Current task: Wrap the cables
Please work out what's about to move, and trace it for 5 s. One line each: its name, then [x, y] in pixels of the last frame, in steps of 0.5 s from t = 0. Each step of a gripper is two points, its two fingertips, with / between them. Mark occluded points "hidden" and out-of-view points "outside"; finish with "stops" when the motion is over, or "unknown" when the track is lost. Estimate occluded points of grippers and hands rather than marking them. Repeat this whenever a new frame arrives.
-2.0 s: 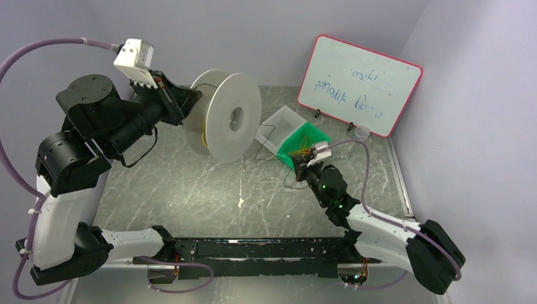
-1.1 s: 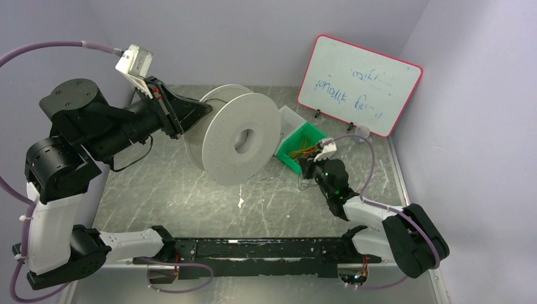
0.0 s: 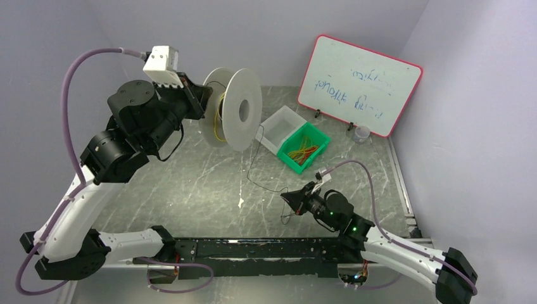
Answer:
white cable spool: [232, 109] [226, 110] [224, 124] [226, 133] [227, 138] [225, 146] [220, 157] [221, 169] [224, 174] [225, 170] [224, 162]
thin black cable: [256, 175] [257, 184] [265, 177] [265, 168] [256, 168] [246, 166] [251, 146] [259, 132] [271, 137] [276, 160] [275, 173]
robot's left gripper: [209, 88]/[210, 88] [209, 88]/[210, 88] [214, 102]/[214, 102] [218, 115]/[218, 115] [217, 116]/[217, 116] [218, 123]/[218, 123] [211, 135]/[211, 135] [215, 148]/[216, 148] [221, 158]/[221, 158] [214, 148]/[215, 148] [212, 139]/[213, 140]
robot's right gripper: [282, 194]/[282, 194] [276, 193]/[276, 193] [270, 170]/[270, 170] [256, 148]/[256, 148] [245, 143]/[245, 143] [230, 137]/[230, 137] [239, 110]/[239, 110] [266, 89]/[266, 89] [282, 111]/[282, 111] [282, 144]/[282, 144] [279, 166]/[279, 166]

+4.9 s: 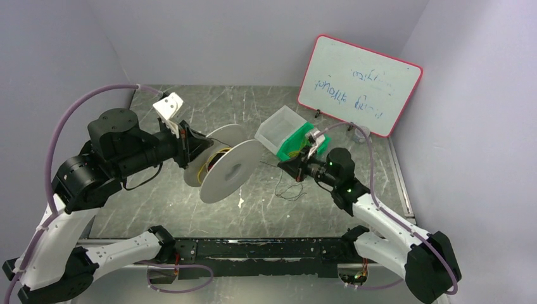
white cable spool: [224, 163] [222, 159] [224, 147] [226, 139] [225, 126] [217, 114] [211, 95] [206, 88] stops
thin black cable: [275, 172] [270, 177] [266, 175] [260, 176] [259, 181] [258, 175] [256, 162] [232, 137] [244, 147] [240, 147] [237, 133]
robot's left gripper: [212, 140]/[213, 141] [213, 129]/[213, 129] [212, 113]/[212, 113] [214, 102]/[215, 103] [209, 94]/[210, 95] [197, 81]/[198, 81] [189, 64]/[190, 64] [181, 58]/[182, 58] [179, 57]/[179, 57] stops
robot's right gripper: [279, 163]/[279, 163] [279, 179]/[279, 179] [272, 196]/[272, 196] [258, 202]/[259, 201] [254, 211]/[254, 211] [258, 218]/[259, 216] [263, 208]/[264, 206] [271, 209]/[272, 208] [268, 194]/[274, 188] [256, 184]/[265, 176] [244, 163]/[254, 157]

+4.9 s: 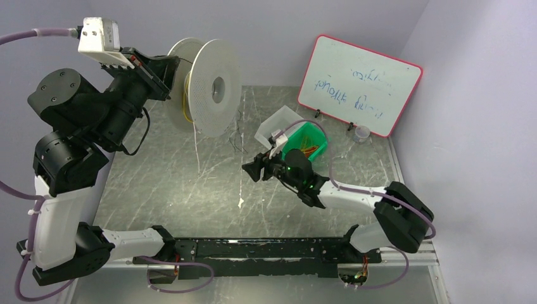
white cable spool: [203, 87] [202, 86] [201, 86] [201, 86] [203, 87] [198, 87] [187, 91] [168, 91] [139, 99] [117, 105] [121, 108]
thin black cable: [237, 132] [240, 139] [238, 142] [239, 143] [246, 136] [248, 134] [253, 142] [252, 140] [248, 146] [238, 150] [234, 154]
robot's left gripper: [176, 57]/[177, 57] [175, 56]/[175, 56] [173, 56]/[174, 56] [173, 56]/[174, 56] [175, 56]/[176, 56] [168, 56]/[169, 56] [155, 60]/[156, 60] [137, 59]/[137, 59] [105, 66]/[106, 66] [77, 77]/[78, 77] [79, 80]/[80, 80]
robot's right gripper: [243, 165]/[254, 158] [243, 169]/[247, 167] [247, 178]/[250, 176] [243, 165]/[252, 160] [253, 158]/[262, 155] [261, 150]/[270, 148] [271, 164]/[278, 163] [287, 181]/[293, 180] [296, 187]/[302, 187] [302, 195]/[310, 197] [298, 192]/[306, 193]

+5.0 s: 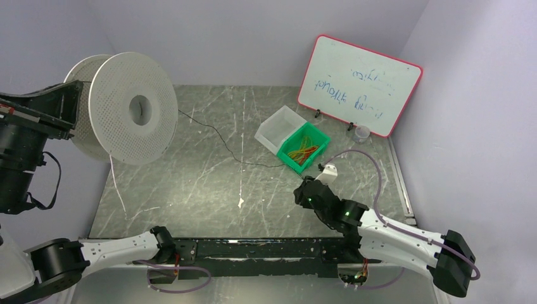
white cable spool: [122, 108] [124, 107] [135, 105] [167, 102] [194, 101] [191, 105] [193, 116] [194, 135] [204, 155] [217, 165] [221, 155]
thin black cable: [234, 155] [230, 170] [225, 175] [225, 182] [239, 178] [249, 166] [255, 142] [243, 117] [244, 104] [274, 107] [277, 115]
robot's left gripper: [83, 80]/[83, 79] [89, 78]/[90, 78] [99, 77]/[100, 77] [145, 75]/[146, 75] [180, 69]/[181, 69] [178, 67]/[178, 67] [182, 85]/[182, 85] [185, 110]/[186, 110] [201, 131]/[202, 131] [213, 145]/[213, 145] [217, 156]/[217, 156]
robot's right gripper: [295, 191]/[303, 192] [286, 210]/[291, 210] [281, 218]/[281, 218] [271, 204]/[271, 204] [271, 199]/[271, 199] [271, 195]/[271, 195] [277, 155]/[277, 155] [261, 104]/[261, 104] [283, 57]/[283, 57] [321, 58]/[321, 58] [330, 99]/[330, 99]

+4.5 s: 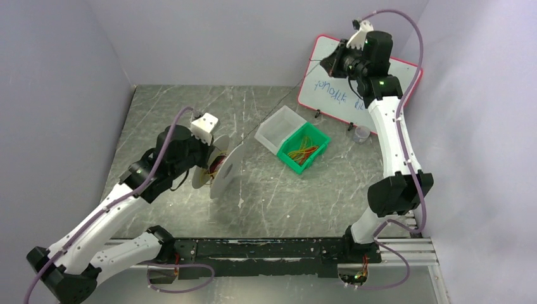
white cable spool: [218, 165] [222, 154] [225, 142] [225, 115] [224, 103] [223, 91] [215, 97] [207, 104] [210, 112] [218, 131] [217, 140]
thin black cable: [276, 107] [277, 115] [278, 123] [271, 123] [255, 137] [238, 151] [228, 162] [220, 165] [212, 167] [213, 157] [225, 141]
robot's left gripper: [213, 146]/[214, 147] [217, 155]/[217, 156] [208, 125]/[208, 126] [205, 90]/[206, 91] [198, 73]/[199, 73] [201, 73]/[201, 73] [196, 79]/[197, 79] [191, 79]/[191, 79] [197, 87]/[197, 87] [206, 107]/[207, 107] [206, 118]/[207, 118]
robot's right gripper: [322, 61]/[322, 61] [330, 101]/[330, 101] [326, 132]/[326, 132] [299, 155]/[299, 155] [279, 171]/[279, 171] [249, 189]/[249, 189] [225, 201]/[225, 201] [221, 203]/[221, 203] [208, 192]/[208, 192] [210, 164]/[210, 164] [220, 140]/[220, 140]

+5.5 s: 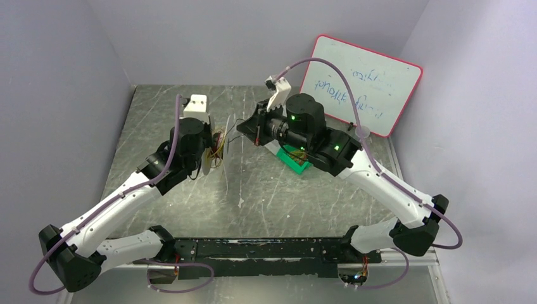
white cable spool: [217, 148] [222, 159] [226, 167] [226, 170] [225, 166] [231, 160] [230, 151] [230, 150] [228, 153] [222, 149] [222, 147]
thin black cable: [232, 135] [239, 137] [247, 142] [253, 151] [257, 162] [258, 172] [252, 173] [246, 180] [233, 183] [224, 180] [220, 174]
robot's left gripper: [207, 124]/[208, 124] [217, 135]/[218, 135] [223, 144]/[223, 144] [217, 154]/[217, 154] [215, 145]/[216, 145] [217, 131]/[218, 131] [215, 123]/[216, 124] [218, 118]/[219, 118] [217, 121]/[218, 121] [214, 123]/[214, 123] [211, 124]/[212, 124]
robot's right gripper: [239, 126]/[239, 126] [251, 111]/[251, 111] [262, 115]/[262, 115] [267, 147]/[267, 147] [266, 176]/[266, 176] [250, 197]/[250, 197] [248, 204]/[248, 203] [243, 213]/[243, 213] [226, 216]/[226, 216] [209, 219]/[209, 219] [224, 191]/[227, 188]

